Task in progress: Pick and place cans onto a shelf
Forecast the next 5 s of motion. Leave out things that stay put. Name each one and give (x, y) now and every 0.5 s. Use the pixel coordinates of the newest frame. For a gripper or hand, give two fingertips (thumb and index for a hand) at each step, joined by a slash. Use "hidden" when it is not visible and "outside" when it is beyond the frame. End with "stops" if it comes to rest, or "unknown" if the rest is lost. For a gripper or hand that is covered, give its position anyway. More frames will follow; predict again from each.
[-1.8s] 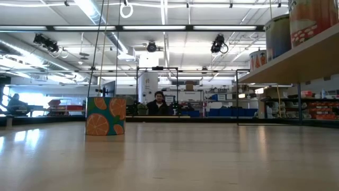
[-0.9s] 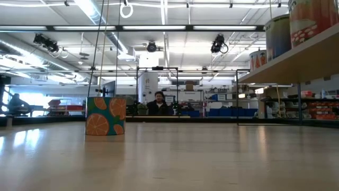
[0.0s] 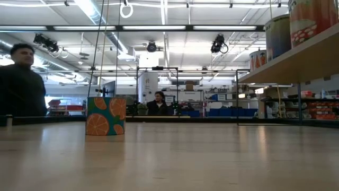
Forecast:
red and yellow corn can: (314, 16) (314, 16) (313, 16) (312, 16) (312, 16) (311, 16) (310, 16) (310, 16) (310, 16) (310, 16) (309, 29)
red and yellow corn can: hidden hidden hidden (124, 88) (124, 88) (124, 88) (140, 62) (167, 19) hidden hidden hidden
robot's left gripper: outside outside (101, 59)/(93, 53) (90, 53)/(85, 49) (88, 29)/(87, 24) (87, 32)/(88, 29) (89, 37)/(89, 36) (87, 29)/(88, 28) (105, 4)/(106, 2) outside outside
robot's right gripper: outside outside outside outside outside outside/(108, 11) (147, 25)/(104, 55) outside/(142, 28) outside outside outside

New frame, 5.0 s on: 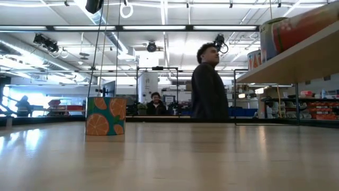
red and yellow corn can: (309, 29) (304, 27) (297, 38) (294, 94) (294, 103) (304, 111) hidden hidden hidden hidden hidden
robot's left gripper: outside outside (249, 36)/(251, 35) (274, 33)/(276, 31) (260, 16)/(262, 14) outside outside outside outside outside outside

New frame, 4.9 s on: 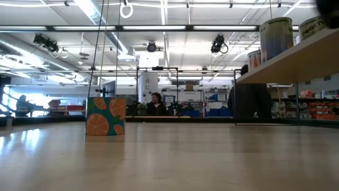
red and yellow corn can: hidden hidden (165, 89) (172, 106) (190, 113) (215, 113) (230, 114) (226, 102) (215, 44) (236, 8) (280, 0)
short peaches can: (318, 30) (315, 32) (312, 33) (310, 34) stops
robot's right gripper: outside (318, 65)/(225, 56) (204, 99)/(157, 92) (194, 101)/(146, 93) outside/(172, 30) (173, 64)/(223, 71) (186, 110)/(234, 106) (189, 115)/(219, 115) (176, 56)/(200, 70) outside outside

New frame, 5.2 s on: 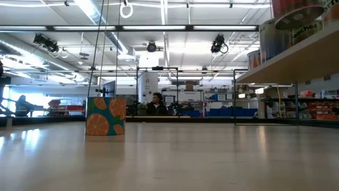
red and yellow corn can: (297, 0) (310, 11) (316, 13) stops
robot's right gripper: outside outside outside outside outside outside (307, 14)/(307, 14) (308, 24)/(308, 24) (290, 17)/(290, 17) (291, 29)/(291, 29) (279, 18)/(279, 18)

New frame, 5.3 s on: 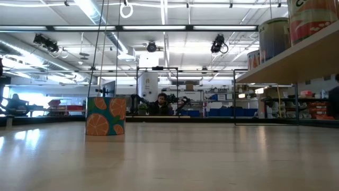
robot's left gripper: outside (227, 4)/outside (245, 29)/(247, 26) (246, 17)/(248, 13) (246, 14)/(248, 11) (247, 10)/(249, 7) (248, 8)/(250, 4) (249, 7)/(251, 3) outside outside outside
robot's right gripper: outside (293, 1)/(293, 1) (273, 14)/(273, 14) (272, 25)/(272, 25) (277, 24)/(277, 24) (274, 25)/(274, 25) (272, 25)/(272, 25) (272, 25)/(272, 25) (270, 22)/(270, 22) (299, 18)/(299, 18) (312, 28)/(312, 28)

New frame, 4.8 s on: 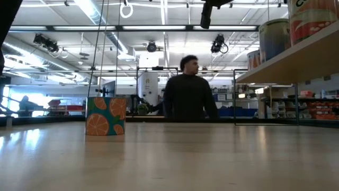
bystander's hand: outside outside (241, 76)/(244, 73) (236, 58)/(238, 52) (219, 66)/(221, 62) (229, 62)/(233, 57) (222, 66)/(226, 61) (215, 69)/(219, 65) (219, 70)/(222, 68) (221, 73)/(224, 72) (229, 77)/(233, 79)
robot's left gripper: outside outside outside outside outside outside (254, 5)/(256, 0) (254, 5)/(256, 1) (253, 4)/outside (250, 4)/outside outside
robot's right gripper: (310, 23)/(310, 23) (317, 23)/(317, 23) (311, 24)/(311, 24) (315, 22)/(315, 22) outside outside outside outside outside outside outside

